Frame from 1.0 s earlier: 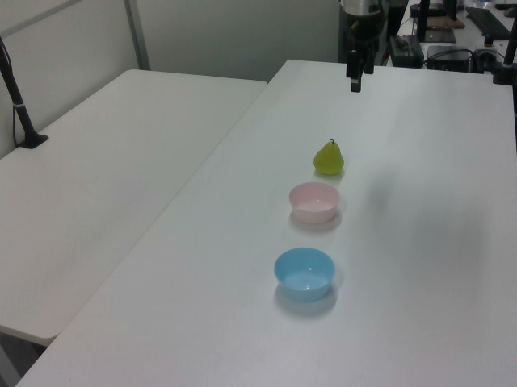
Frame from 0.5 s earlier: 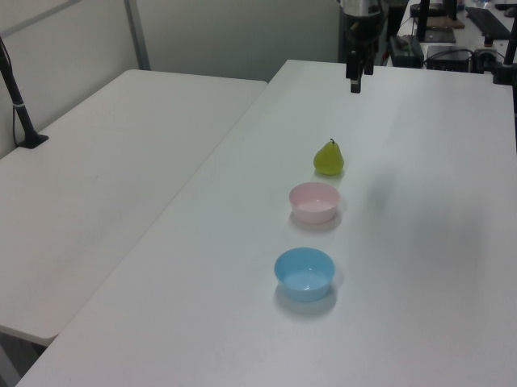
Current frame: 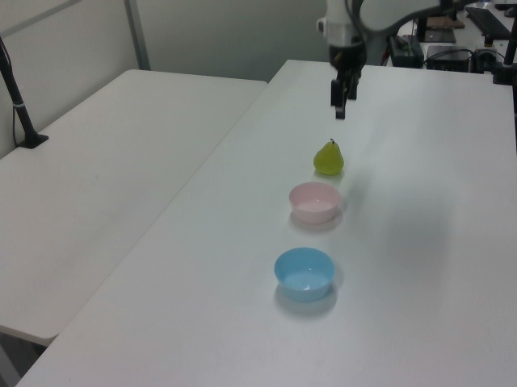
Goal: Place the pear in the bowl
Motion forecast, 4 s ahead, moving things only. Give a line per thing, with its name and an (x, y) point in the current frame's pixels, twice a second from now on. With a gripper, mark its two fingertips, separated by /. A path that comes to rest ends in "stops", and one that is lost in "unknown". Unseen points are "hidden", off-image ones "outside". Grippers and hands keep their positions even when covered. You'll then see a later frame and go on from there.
green pear: (329, 160) (329, 160) (329, 160) (328, 159) (319, 140) (314, 146) (310, 178) (312, 195) (313, 198)
gripper: (351, 102)/(341, 120) (337, 135)/(328, 154) (333, 149)/(325, 169) (331, 153)/(326, 166) (323, 127)/(315, 139) (315, 139)/(309, 151) (312, 171)/(307, 185) (316, 187)/(311, 205) (315, 157)/(307, 177)

